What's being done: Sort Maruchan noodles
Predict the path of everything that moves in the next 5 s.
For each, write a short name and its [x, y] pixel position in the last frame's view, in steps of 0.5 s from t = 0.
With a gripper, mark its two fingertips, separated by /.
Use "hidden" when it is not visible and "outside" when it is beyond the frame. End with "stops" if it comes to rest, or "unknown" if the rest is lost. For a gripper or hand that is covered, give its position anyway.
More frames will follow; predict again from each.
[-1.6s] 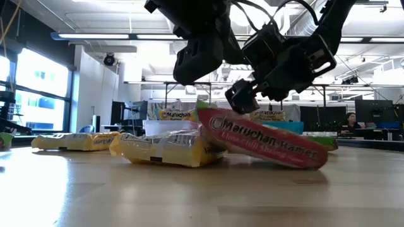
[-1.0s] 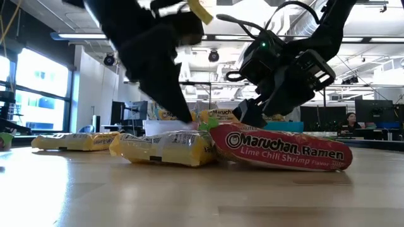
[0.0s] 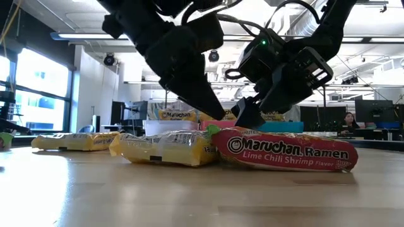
red and green shrimp ramen packet: [280, 147] [277, 141] [274, 134] [269, 126] [260, 112] [257, 92] [267, 82] [273, 101] [270, 113] [269, 119] [270, 123]
robot's left gripper: [222, 120]/[222, 118] [225, 142]/[225, 144] [233, 126]/[233, 126] [240, 92]/[240, 92] [235, 79]/[235, 79] [203, 59]/[204, 58] [169, 72]/[169, 72] [170, 79]/[170, 79] [171, 82]/[171, 82] stops
robot's right gripper: [263, 109]/[238, 126] [262, 108]/[239, 126] [272, 112]/[255, 132] [275, 93]/[257, 122] [263, 105]/[257, 122] [267, 80]/[261, 92] [265, 85]/[263, 85] [274, 106]/[273, 105] [273, 118]/[272, 118] [270, 120]/[269, 120] [270, 123]/[267, 122]

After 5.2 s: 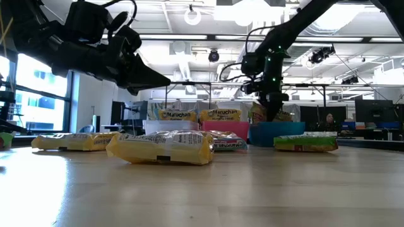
yellow chicken ramen packet: [160, 148] [160, 148] [160, 148] [160, 148] [160, 148] [160, 148] [160, 148] [160, 148] [163, 146] [171, 143] [183, 128]
robot's left gripper: [170, 83]/[170, 83] [169, 86]/[169, 86] [169, 86]/[169, 86] [169, 85]/[169, 85] [169, 85]/[169, 85] [171, 80]/[171, 80] [189, 120]/[189, 121] [170, 129]/[167, 132] [137, 123]/[126, 134] [142, 143]/[131, 158] [147, 127]/[147, 127]
robot's right gripper: [269, 123]/[265, 121] [267, 109]/[265, 106] [262, 112]/[261, 111] [256, 112]/[256, 112] [250, 90]/[250, 89] [250, 74]/[250, 74] [266, 78]/[266, 78] [267, 77]/[267, 77] [269, 75]/[266, 77] [270, 73]/[266, 76] [274, 63]/[267, 68]

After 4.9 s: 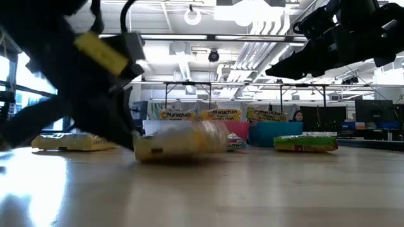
yellow chicken ramen packet: [181, 141] [190, 92] [198, 50] [201, 51] [203, 53] [203, 43] [213, 20] [219, 3] [223, 0] [223, 0] [220, 2]
robot's left gripper: [139, 148]/[138, 148] [175, 46]/[175, 46] [189, 24]/[189, 24] [197, 34]/[197, 34] [201, 27]/[201, 27] outside outside [168, 9]/[166, 4] [195, 13]/[193, 3] [193, 8]/outside [192, 12]/[191, 1]
robot's right gripper: [271, 67]/[266, 71] [277, 57]/[263, 64] [239, 65]/[238, 69] [210, 45]/[222, 48] [198, 47]/[209, 50] [200, 41]/[204, 42] [221, 11]/[222, 16] outside outside outside outside

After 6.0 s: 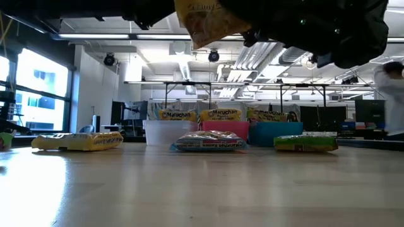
yellow chicken ramen packet: [213, 6] [214, 5] [215, 4] [216, 4] [212, 18] [205, 47] [201, 60] [200, 64] [199, 67] [199, 68] [206, 68]
robot's left gripper: [186, 0]/outside [188, 3]/outside outside [206, 4]/outside [203, 13]/[204, 9] [191, 50]/[192, 49] [189, 60]/[190, 59] [188, 61]/[190, 60] [189, 61]/[190, 60] [189, 64]/[191, 63] [174, 58]/[176, 55]
robot's right gripper: outside/[217, 4] outside/[218, 2] outside outside [214, 12]/[216, 20] [224, 38]/[225, 39] [211, 50]/[209, 48] [204, 39]/[202, 41] [204, 65]/[200, 70] [202, 68]/[200, 70] [207, 57]/[205, 58]

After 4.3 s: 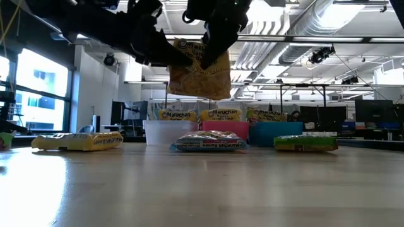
yellow chicken ramen packet: [199, 69] [199, 67] [218, 69] [221, 99] [220, 111] [223, 114] [220, 120] [217, 120] [216, 120] [217, 127] [217, 127]
robot's left gripper: [189, 64]/[191, 63] [185, 60]/[187, 59] [160, 53]/[160, 49] [158, 54]/[159, 51] [158, 56]/[158, 53] [158, 57]/[158, 54] [158, 58]/[158, 54] [158, 58]/[158, 55] stops
robot's right gripper: [204, 68]/[200, 71] [203, 67]/[201, 68] [220, 68]/[219, 68] [223, 96]/[222, 96] [222, 113]/[220, 113] [228, 115]/[226, 114] [223, 121]/[222, 120] [220, 120]/[219, 119] [218, 119]/[218, 118] [217, 120]/[217, 119] [223, 102]/[223, 98]

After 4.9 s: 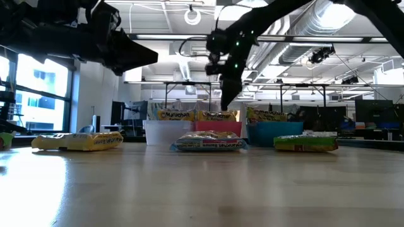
robot's left gripper: [158, 59]/[158, 56] [157, 64]/[157, 61] [157, 70]/[157, 67] [181, 115]/[182, 116] [179, 136]/[180, 141] [181, 145]/[182, 149] [190, 145]/[190, 145] [188, 136]/[189, 137] [189, 133]/[195, 136] [197, 142]/[204, 146] [201, 147]/[202, 148]
robot's right gripper: [222, 109]/[222, 105] [225, 91]/[225, 90] [231, 91]/[231, 91] [259, 75]/[259, 75] [263, 74]/[263, 74] [264, 75]/[264, 75] [267, 77]/[267, 77] [272, 82]/[270, 84] [269, 76]/[266, 79] stops

